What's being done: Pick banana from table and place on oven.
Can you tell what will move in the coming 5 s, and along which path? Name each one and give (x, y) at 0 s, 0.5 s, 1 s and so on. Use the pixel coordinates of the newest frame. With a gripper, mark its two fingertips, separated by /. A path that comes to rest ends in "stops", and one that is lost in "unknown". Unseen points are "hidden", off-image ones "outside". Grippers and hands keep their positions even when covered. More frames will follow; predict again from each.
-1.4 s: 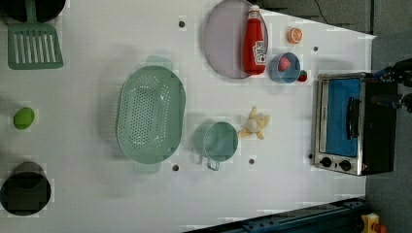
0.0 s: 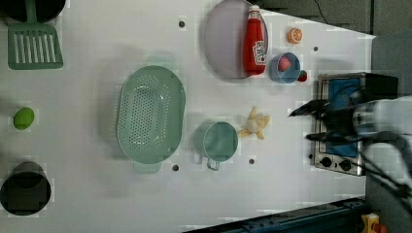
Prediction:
peeled toy banana: (254, 124) (254, 124) (256, 122) (258, 120) (269, 116) (329, 107) (402, 110) (404, 119) (400, 126) (394, 123) (388, 118)
black robot gripper: (288, 115)/(305, 136) (262, 122)/(279, 141) (256, 122)/(270, 137) (250, 122)/(261, 132) (254, 120)/(262, 127) (311, 111)/(320, 121) (392, 107)/(398, 117) (394, 119)/(399, 129) (390, 127)/(396, 137) (389, 124)/(397, 138) (388, 118)/(400, 138)

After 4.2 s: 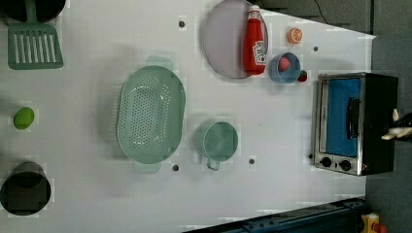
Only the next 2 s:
peeled toy banana: (398, 127) (390, 120) stops
black robot gripper: (389, 127)/(395, 138) (388, 120)/(399, 138) outside (400, 111)/(410, 131) (392, 112)/(410, 131)

